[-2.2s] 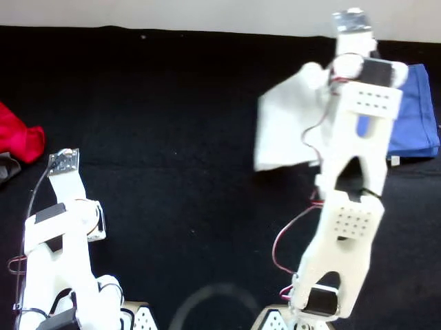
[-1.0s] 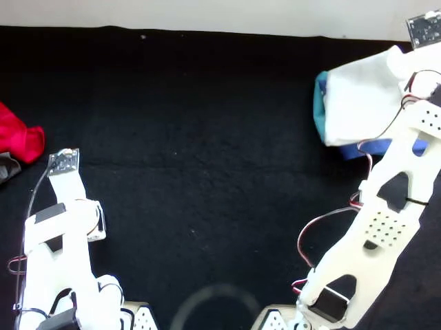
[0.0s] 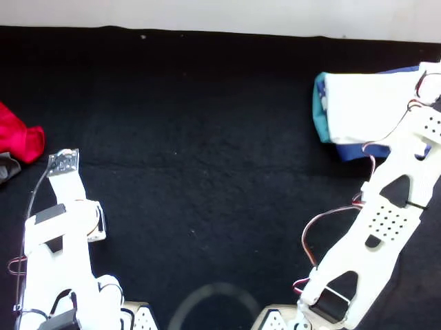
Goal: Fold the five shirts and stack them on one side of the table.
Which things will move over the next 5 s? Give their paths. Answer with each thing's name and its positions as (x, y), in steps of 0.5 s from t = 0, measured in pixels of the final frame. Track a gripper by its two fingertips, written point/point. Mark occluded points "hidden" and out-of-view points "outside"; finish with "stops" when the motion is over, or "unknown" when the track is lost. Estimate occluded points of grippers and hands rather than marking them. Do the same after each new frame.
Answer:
left gripper: (87, 224)/(80, 226) (87, 224)/(80, 226) (87, 224)/(80, 226) (87, 224)/(80, 226) (87, 224)/(80, 226) (88, 225)/(80, 226) (72, 230)/(62, 233) (45, 237)/(33, 243) outside outside outside
right gripper: (421, 79)/(439, 80) (408, 78)/(431, 82) (405, 72)/(431, 78) (398, 80)/(423, 84) (338, 146)/(359, 148) (303, 204)/(318, 205) (297, 216)/(306, 216) (296, 205)/(303, 205) stops

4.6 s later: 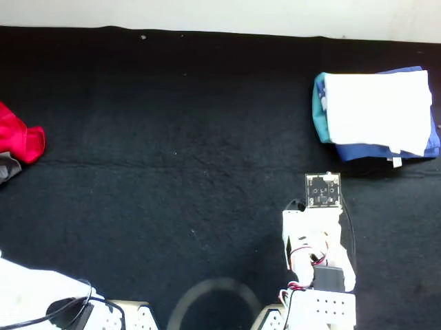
gray shirt with white print: (6, 167) (6, 167) (6, 167) (18, 179) (81, 186) (128, 185) (136, 183) (135, 181) (137, 174) (133, 170) (130, 171)
left gripper: outside outside outside (50, 169)/(43, 171) (149, 173)/(144, 171) (200, 162)/(177, 150) (143, 195)/(110, 174) (87, 224)/(66, 208) (78, 182)/(72, 179) (63, 152)/(57, 150) (53, 156)/(38, 152)
right gripper: (296, 205)/(303, 205) (296, 205)/(303, 205) (296, 205)/(303, 205) (297, 204)/(304, 204) (298, 203)/(305, 203) (294, 203)/(301, 203) (291, 203)/(298, 203) (289, 203)/(296, 203) (289, 203)/(296, 203) (274, 216)/(281, 214) (255, 215)/(264, 211)

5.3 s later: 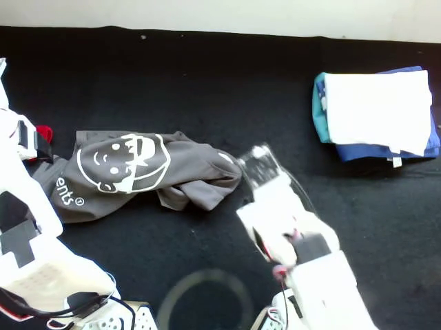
gray shirt with white print: (131, 173) (131, 172) (131, 169) (131, 168) (129, 168) (128, 168) (136, 169) (150, 171) (167, 175) (185, 182) (178, 176)
left gripper: (52, 162)/(30, 154) (59, 183)/(34, 177) (85, 216)/(53, 207) (83, 210)/(56, 198) (80, 207)/(61, 199) (76, 205)/(67, 200) (80, 203)/(73, 199) (87, 202)/(81, 198) (103, 202)/(97, 198) (140, 196)/(134, 192) (128, 159)/(122, 155)
right gripper: (246, 205)/(258, 199) (195, 193)/(215, 178) (201, 152)/(221, 139) (202, 143)/(221, 133) (195, 151)/(209, 144) (188, 160)/(196, 154) (201, 161)/(207, 157) (228, 159)/(234, 155) (256, 160)/(262, 156) (283, 178)/(289, 173) (279, 196)/(285, 192)

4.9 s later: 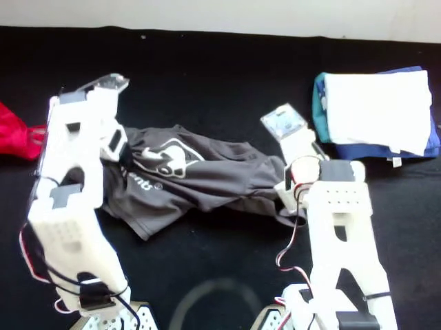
gray shirt with white print: (179, 177) (176, 174) (175, 173) (175, 173) (175, 173) (175, 173) (176, 174) (174, 176) (170, 177) stops
left gripper: (129, 165)/(123, 161) (125, 143)/(113, 138) (127, 153)/(104, 143) (140, 200)/(114, 182) (150, 229)/(128, 214) (144, 223)/(131, 215) (112, 212)/(107, 209) (73, 203)/(68, 200) (68, 206)/(63, 203) stops
right gripper: (280, 195)/(286, 190) (276, 201)/(289, 195) (277, 199)/(297, 189) (281, 191)/(304, 179) (286, 204)/(311, 193) (283, 221)/(308, 210) (284, 218)/(309, 209) (274, 205)/(299, 197) (242, 212)/(264, 200) (209, 233)/(227, 217) (234, 232)/(255, 219)

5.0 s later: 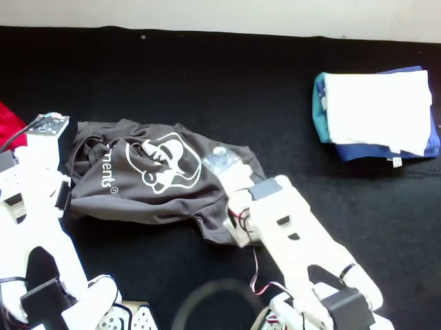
gray shirt with white print: (168, 178) (168, 178) (168, 178) (168, 178) (173, 172) (179, 166) (193, 151) (214, 135) (232, 139) (243, 167) (243, 185)
left gripper: (68, 208)/(62, 206) (68, 208)/(62, 206) (68, 208)/(62, 206) (68, 208)/(62, 206) (77, 198)/(72, 195) (87, 188)/(82, 184) (92, 156)/(86, 153) (75, 138)/(67, 135) (58, 133)/(50, 131) (41, 137)/(32, 134) (30, 146)/(21, 143)
right gripper: (234, 232)/(255, 219) (256, 235)/(274, 223) (245, 232)/(261, 219) (247, 234)/(252, 229) (266, 200)/(272, 196) (285, 167)/(291, 163) (322, 118)/(330, 115) (364, 78)/(374, 78) (389, 59)/(400, 59) outside outside

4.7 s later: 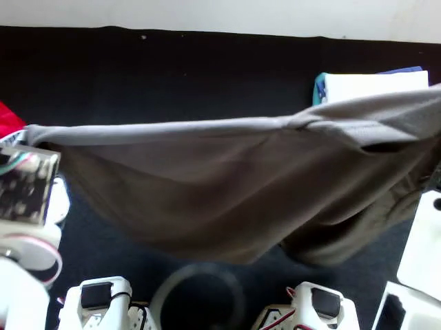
gray shirt with white print: (248, 177) (240, 190) (232, 204) (215, 187) (201, 168) (200, 161) (201, 170) (202, 179) (204, 186) (205, 191) (205, 197)
left gripper: (34, 138)/(25, 135) (28, 151)/(19, 148) (22, 163)/(14, 160) (53, 124)/(45, 122) (83, 88)/(76, 85) (88, 93)/(82, 89) (89, 106)/(83, 103) (90, 120)/(84, 116) (92, 137)/(86, 133) (95, 162)/(90, 158) (99, 190)/(93, 185)
right gripper: outside outside outside outside (311, 51)/(318, 49) (289, 50)/(296, 47) (285, 72)/(292, 68) (280, 93)/(287, 89) (280, 115)/(286, 111) (285, 161)/(291, 157) (287, 221)/(294, 217)

